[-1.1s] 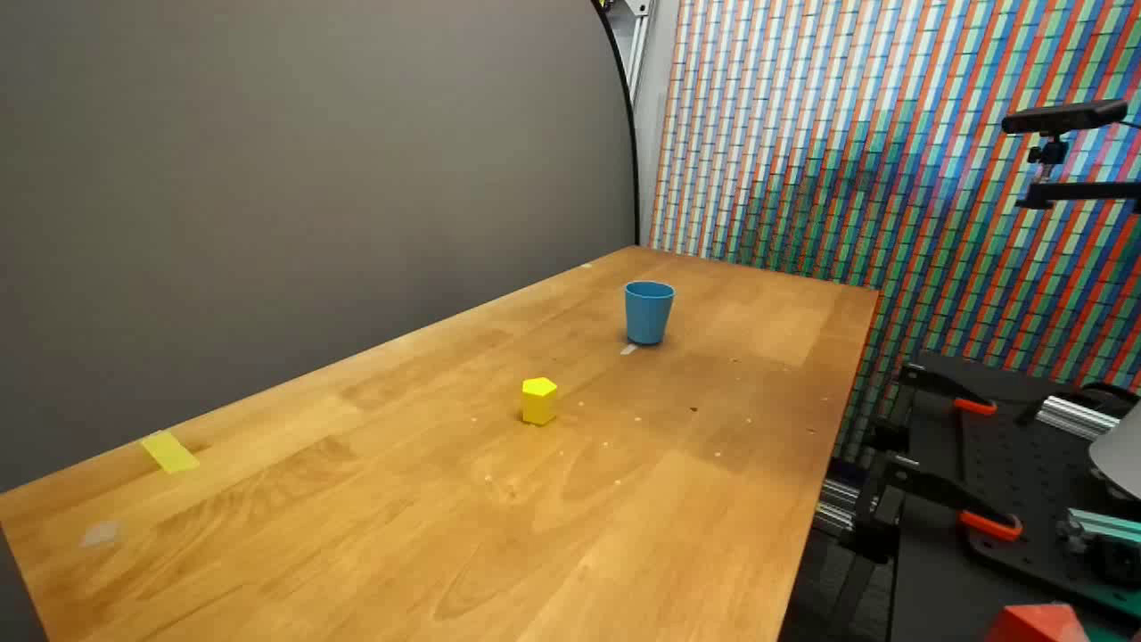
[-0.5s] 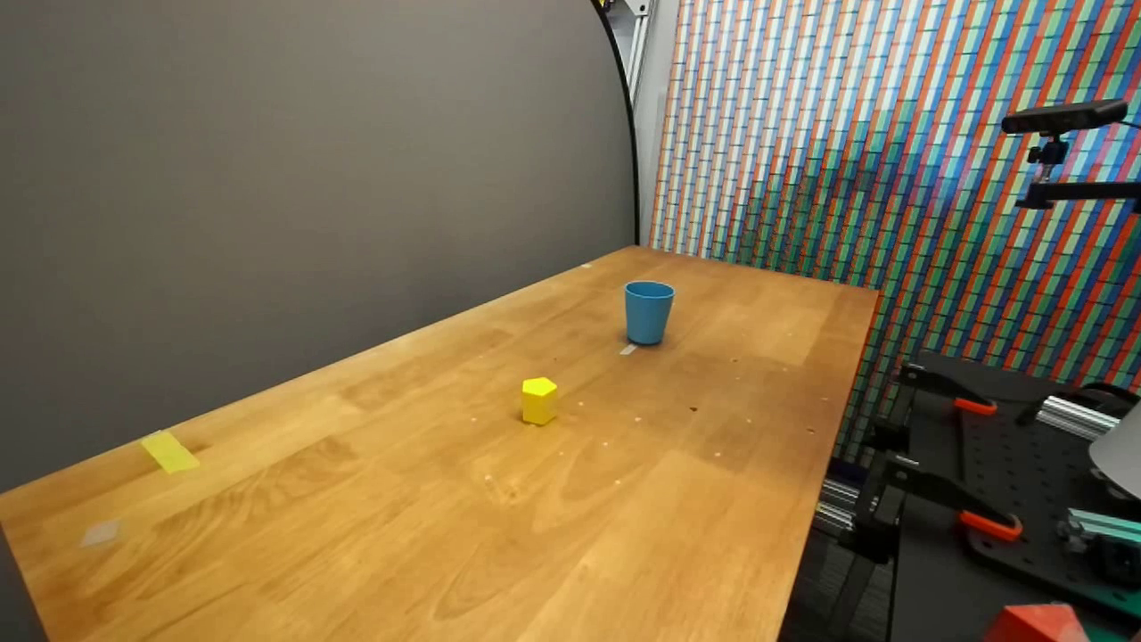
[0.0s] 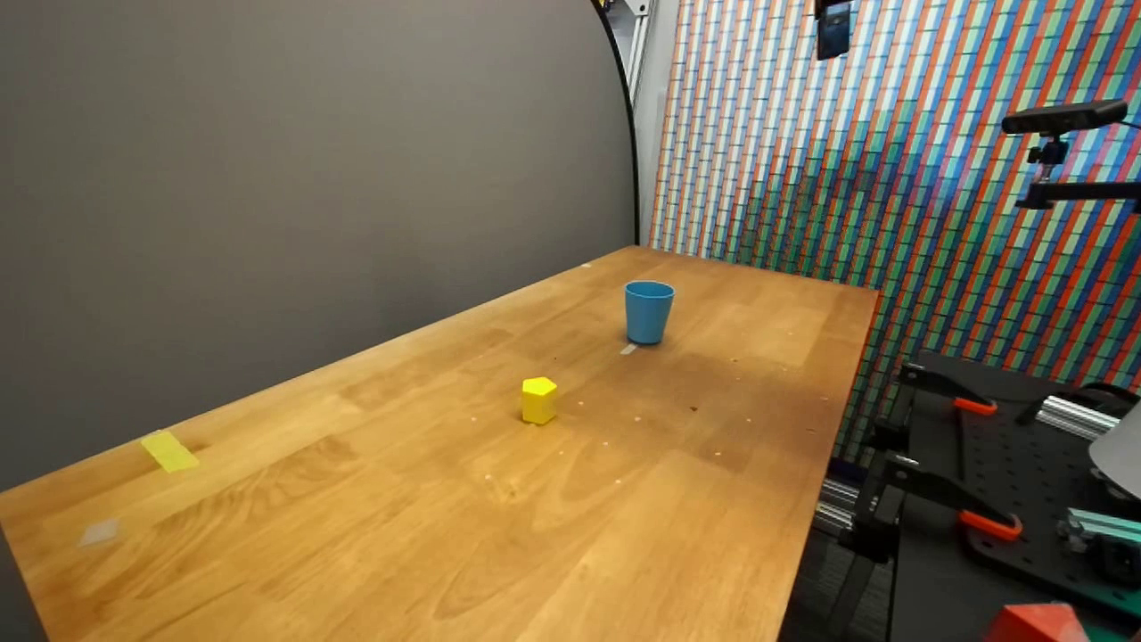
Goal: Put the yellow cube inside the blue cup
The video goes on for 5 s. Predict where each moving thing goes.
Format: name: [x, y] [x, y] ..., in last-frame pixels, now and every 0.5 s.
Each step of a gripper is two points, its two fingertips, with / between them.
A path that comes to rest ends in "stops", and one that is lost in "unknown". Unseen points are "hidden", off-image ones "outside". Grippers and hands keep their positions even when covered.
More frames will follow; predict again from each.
yellow block: [538, 401] [538, 401] [538, 401] [538, 401] [538, 401] [538, 401] [538, 401] [542, 398] [554, 378] [583, 308] [614, 273]
gripper: [828, 59]/[834, 57] [678, 164]/[677, 177] [593, 243]/[581, 264] [562, 291]/[546, 317] [572, 306]/[553, 334] [581, 349]/[548, 384] [567, 365]/[525, 405] [565, 378]/[531, 410] [566, 379]/[545, 398] [599, 298]/[577, 312] [631, 274]/[607, 286]

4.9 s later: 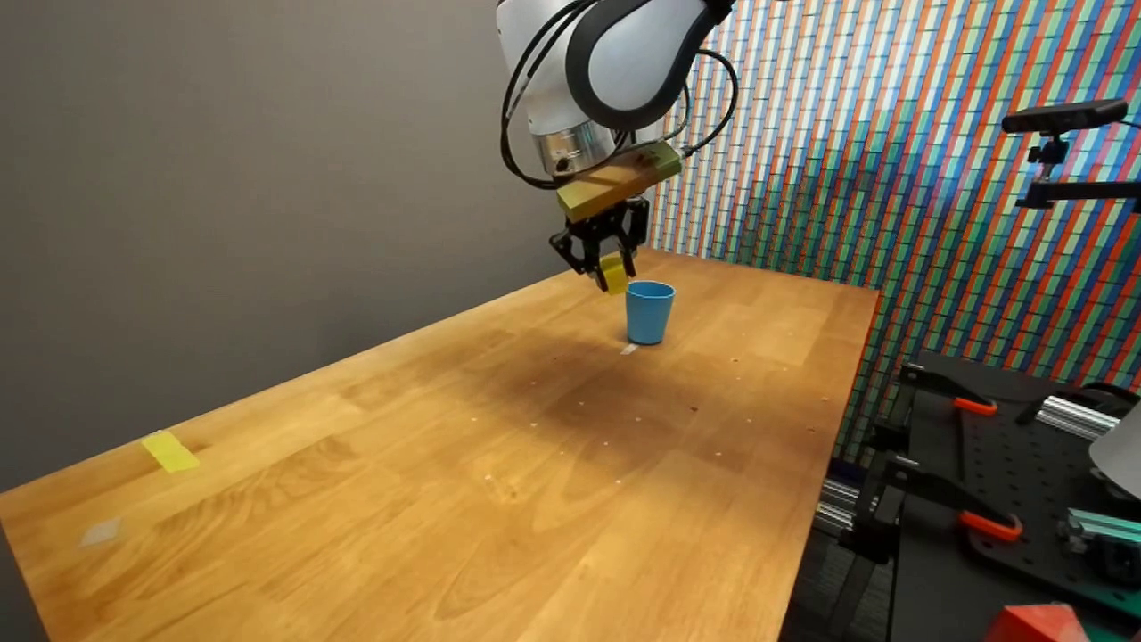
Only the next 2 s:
yellow block: [611, 275] [633, 265] [650, 262] hidden hidden
gripper: [628, 275]/[604, 287] [651, 264]/[626, 275] [668, 260]/[642, 270] [676, 246]/[623, 268] [654, 198]/[598, 221]

